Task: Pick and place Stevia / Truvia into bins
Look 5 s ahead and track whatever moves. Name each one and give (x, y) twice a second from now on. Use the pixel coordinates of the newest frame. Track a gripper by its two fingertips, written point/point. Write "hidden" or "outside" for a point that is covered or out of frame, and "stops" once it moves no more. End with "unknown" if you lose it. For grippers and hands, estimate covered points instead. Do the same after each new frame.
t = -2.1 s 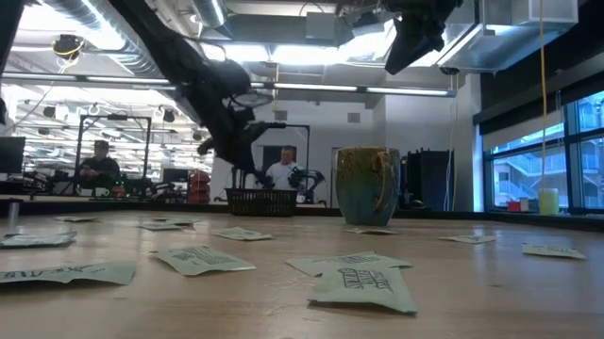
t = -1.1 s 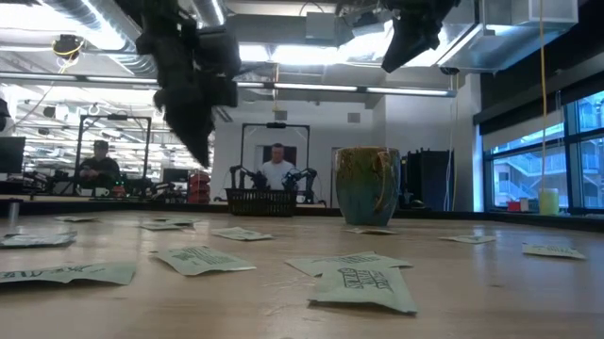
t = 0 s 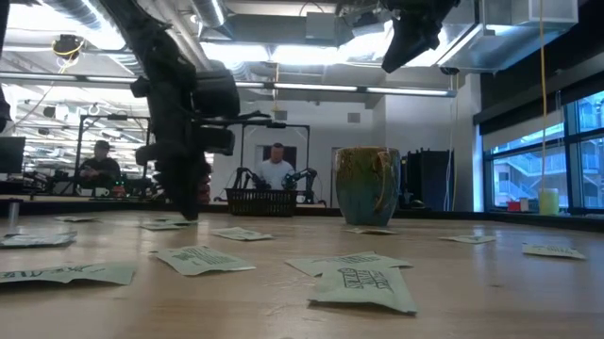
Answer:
green sweetener packet: (176, 220) (183, 219) (271, 153) (271, 168) (271, 184) hidden hidden hidden hidden hidden hidden
green sweetener packet: (176, 223) (176, 223) (176, 223) (176, 223) (176, 223) (176, 223) (176, 223) (176, 223) (175, 223) (172, 222) (189, 212)
robot's left gripper: (190, 221)/(187, 222) (192, 224)/(192, 224) (272, 149)/(272, 149) (272, 178)/(272, 178) (269, 186)/(270, 186) (277, 134)/(277, 134) (236, 126)/(235, 124) (204, 155)/(203, 154) (188, 197)/(184, 197) (181, 214)/(177, 214) (181, 227)/(181, 227)

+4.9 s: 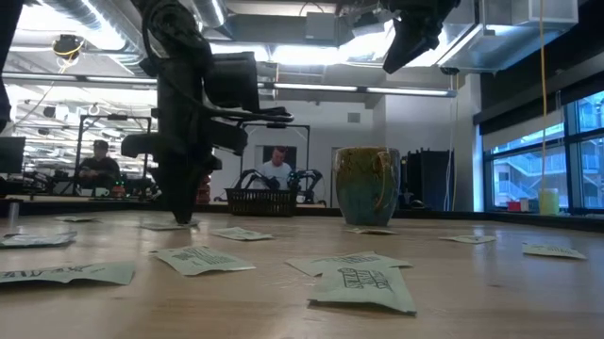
green sweetener packet: (177, 222) (236, 169) (269, 153) (262, 190) hidden hidden hidden hidden hidden hidden hidden
robot's left gripper: (176, 230)/(175, 230) (239, 166)/(239, 166) (268, 152)/(269, 152) (261, 188)/(261, 188) (255, 185)/(258, 185) (237, 125)/(239, 124) (189, 122)/(190, 119) (115, 185)/(113, 185) (102, 203)/(101, 203) (82, 221)/(82, 222) (82, 224)/(81, 225)

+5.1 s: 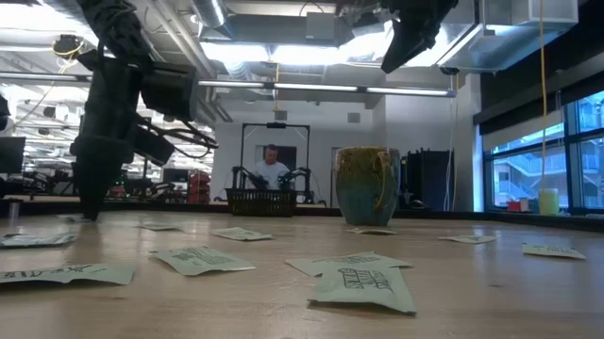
green sweetener packet: (76, 218) (198, 153) (262, 149) (265, 184) hidden hidden hidden hidden hidden hidden hidden
green sweetener packet: (160, 227) (160, 227) (160, 227) (160, 227) (160, 227) (160, 227) (160, 227) (160, 227) (172, 215) (204, 186) (235, 157)
robot's left gripper: (83, 223)/(83, 223) (207, 147)/(207, 147) (265, 146)/(265, 146) (264, 185)/(264, 185) (261, 184)/(263, 184) (262, 125)/(263, 124) (220, 117)/(216, 112) (167, 178)/(158, 176) (160, 208)/(153, 208) (146, 232)/(143, 232) (199, 170)/(199, 170)

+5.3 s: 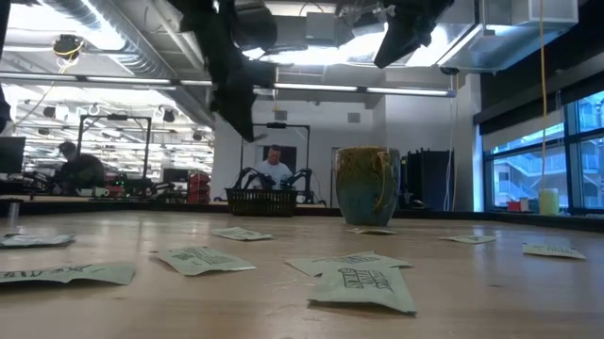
robot's left gripper: (249, 141)/(249, 141) (248, 176)/(248, 176) (242, 190)/(243, 190) (262, 157)/(265, 156) (294, 108)/(296, 105) (288, 109)/(288, 106) (279, 87)/(279, 84) (267, 90)/(267, 86) stops
robot's right gripper: (376, 66)/(379, 68) (373, 63)/(376, 66) (373, 63)/(376, 66) (374, 64)/(377, 67) (388, 70)/(389, 72) (401, 63)/(405, 68) (398, 89)/(402, 96) (418, 163)/(421, 166) (384, 218)/(390, 217) (384, 250)/(390, 248) (385, 246)/(386, 246)

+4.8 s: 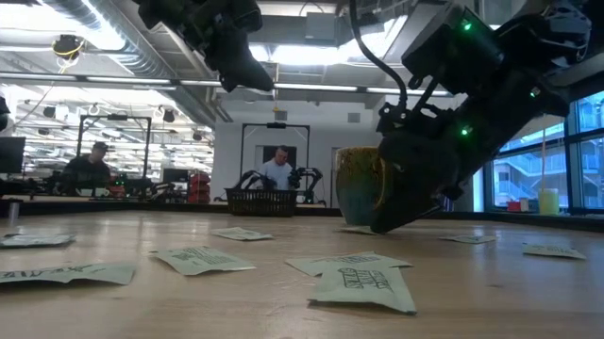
green sweetener packet: (364, 230) (363, 229) hidden hidden hidden hidden hidden (286, 90) (276, 134) (265, 182) hidden
robot's left gripper: (269, 88)/(268, 84) (268, 88)/(267, 85) (288, 55)/(283, 54) (308, 12)/(304, 9) outside outside outside (293, 58)/(293, 58) (269, 135)/(269, 135) (262, 179)/(263, 179) (260, 178)/(264, 176)
robot's right gripper: (388, 251)/(388, 251) (369, 185)/(369, 185) (348, 6)/(348, 7) outside outside outside outside (358, 41)/(360, 58) (372, 59)/(374, 75) (389, 65)/(390, 82) (398, 69)/(398, 87)

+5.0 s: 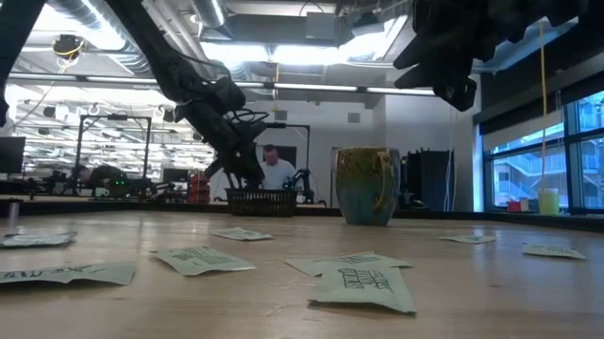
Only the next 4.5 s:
green sweetener packet: (468, 239) (468, 239) (470, 239) (472, 238) (472, 216) (408, 56) hidden hidden hidden (266, 236)
robot's left gripper: (260, 180)/(263, 177) (278, 112)/(280, 109) (286, 80)/(287, 77) (290, 77)/(291, 73) (290, 76)/(291, 73) (306, 53)/(305, 51) (321, 2)/outside outside outside outside
robot's right gripper: (396, 68)/(397, 86) (473, 165)/(471, 169) (490, 241)/(487, 240) (498, 257)/(495, 256) (495, 237)/(495, 237) (424, 70)/(424, 70) outside outside outside outside

